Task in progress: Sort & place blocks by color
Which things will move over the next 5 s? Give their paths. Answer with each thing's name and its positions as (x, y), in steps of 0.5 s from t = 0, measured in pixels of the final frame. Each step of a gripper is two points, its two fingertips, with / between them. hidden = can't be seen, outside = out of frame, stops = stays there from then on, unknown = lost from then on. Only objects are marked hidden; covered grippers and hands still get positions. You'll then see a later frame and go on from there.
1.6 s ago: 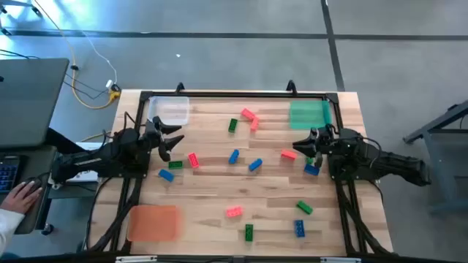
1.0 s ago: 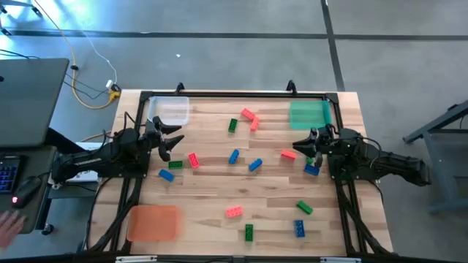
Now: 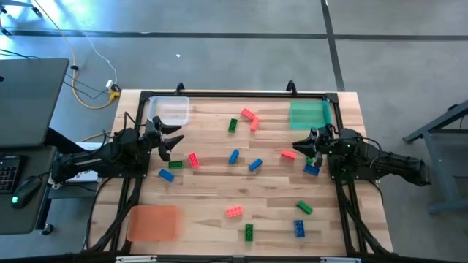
robot's right gripper: (292, 146)/(292, 144) (292, 146)/(292, 144) (292, 146)/(292, 144) (292, 146)/(292, 144) (292, 146)/(292, 144) (292, 143)/(292, 141) (293, 137)/(294, 135) (298, 129)/(298, 127) (305, 121)/(306, 119) (299, 119)/(302, 112) (294, 114)/(298, 107)

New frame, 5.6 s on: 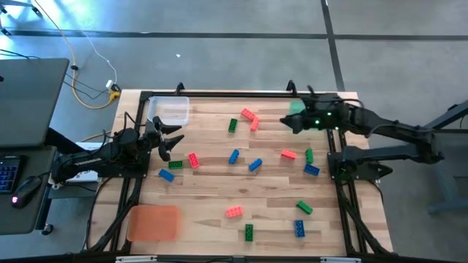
red block: (289, 154) (289, 154) (289, 154) (289, 154) (289, 154) (289, 156) (290, 157) hidden hidden hidden (305, 105)
robot's right gripper: (279, 120)/(284, 118) (280, 141)/(286, 138) (283, 141)/(289, 135) (284, 153)/(289, 146) (285, 159)/(290, 152) (287, 160)/(291, 154) (287, 159)/(290, 156) (273, 132)/(277, 129) (290, 100)/(296, 97) (305, 99)/(311, 97) (301, 111)/(305, 108)

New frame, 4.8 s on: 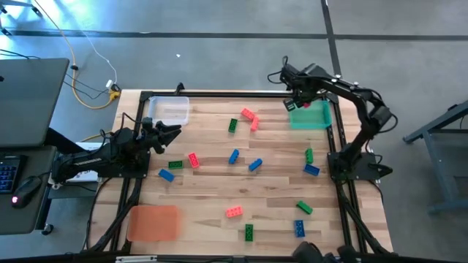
red block: (305, 102) (305, 109) (305, 111) (305, 112) (303, 117) stops
robot's left gripper: (181, 127)/(181, 131) (181, 126)/(181, 131) (181, 126)/(181, 130) (181, 126)/(181, 130) (181, 126)/(181, 130) (173, 118)/(172, 124) (175, 125)/(175, 135) (173, 131)/(171, 142) (173, 137)/(171, 148) (171, 152)/(167, 163) (170, 167)/(165, 178)
robot's right gripper: (302, 105)/(307, 103) (303, 114)/(307, 111) (305, 116)/(310, 113) (304, 116)/(309, 113) (303, 117)/(310, 112) (303, 110)/(312, 106) (301, 103)/(310, 100) (300, 103)/(309, 101) (297, 105)/(306, 102) stops

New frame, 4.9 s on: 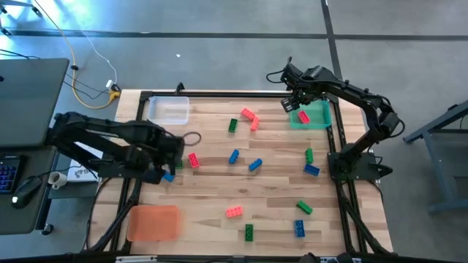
blue block: (166, 175) (166, 175) (166, 175) (166, 175) (166, 175) (166, 175) (166, 175) (166, 175) hidden hidden (178, 118)
robot's left gripper: (169, 166)/(164, 177) (172, 171)/(167, 181) (173, 170)/(168, 181) (168, 172)/(163, 182) (172, 171)/(166, 181) (168, 172)/(163, 182) (171, 172)/(167, 179) (174, 175)/(172, 180) (183, 164)/(182, 169) (181, 132)/(182, 137) (174, 107)/(176, 111)
robot's right gripper: (296, 105)/(305, 101) (294, 104)/(303, 100) (294, 104)/(303, 100) (293, 104)/(302, 100) (292, 103)/(301, 99) (291, 104)/(300, 100) (291, 104)/(300, 100) (289, 106)/(298, 102) (283, 111)/(291, 107) (274, 126)/(282, 122) (269, 141)/(278, 137)

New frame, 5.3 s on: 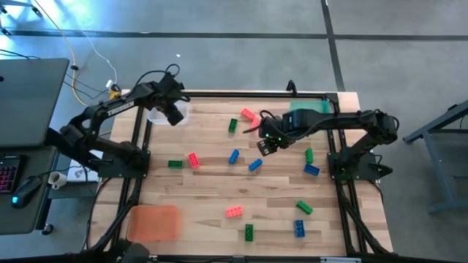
green block: (309, 156) (309, 156) (309, 156) (309, 156) (309, 156) (309, 156) (309, 156) hidden hidden hidden (265, 131)
robot's left gripper: (170, 107)/(173, 111) (172, 108)/(176, 113) (171, 107)/(176, 114) (172, 101)/(179, 108) (179, 102)/(185, 110) (181, 101)/(187, 110) (179, 100)/(186, 108) (180, 99)/(186, 108) (180, 99)/(186, 108) (179, 100)/(186, 108) (193, 107)/(197, 115)
robot's right gripper: (269, 147)/(278, 143) (275, 150)/(285, 147) (287, 155)/(297, 152) (297, 154)/(308, 151) (310, 156)/(321, 155) (306, 157)/(316, 157) (305, 154)/(315, 155) (308, 159)/(314, 160) (301, 154)/(304, 154) (279, 138)/(282, 138) (259, 136)/(261, 135)

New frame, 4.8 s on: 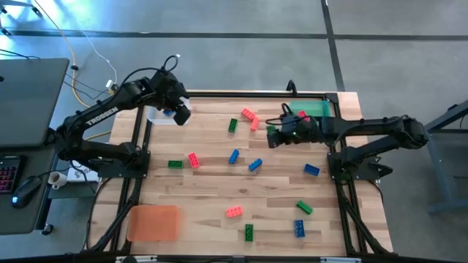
green block: (271, 131) (255, 130) (245, 129) (235, 128) (225, 126) (226, 127) (219, 126) (219, 126) (210, 132) (200, 139) (190, 145)
robot's left gripper: (184, 104)/(190, 112) (209, 109)/(209, 118) (222, 116)/(218, 127) (225, 116)/(221, 127) (224, 120)/(219, 131) (223, 122)/(218, 133) (226, 121)/(221, 131) (224, 124)/(222, 129) (223, 128)/(221, 131) (219, 130)/(218, 132) (192, 145)/(192, 148)
robot's right gripper: (267, 136)/(269, 135) (251, 134)/(252, 133) (249, 124)/(249, 121) (236, 128)/(236, 125) (221, 132)/(222, 129) (223, 133)/(224, 130) (216, 134)/(217, 131) (217, 133)/(218, 130) (218, 137)/(220, 131) (221, 137)/(225, 128) (231, 125)/(236, 118)

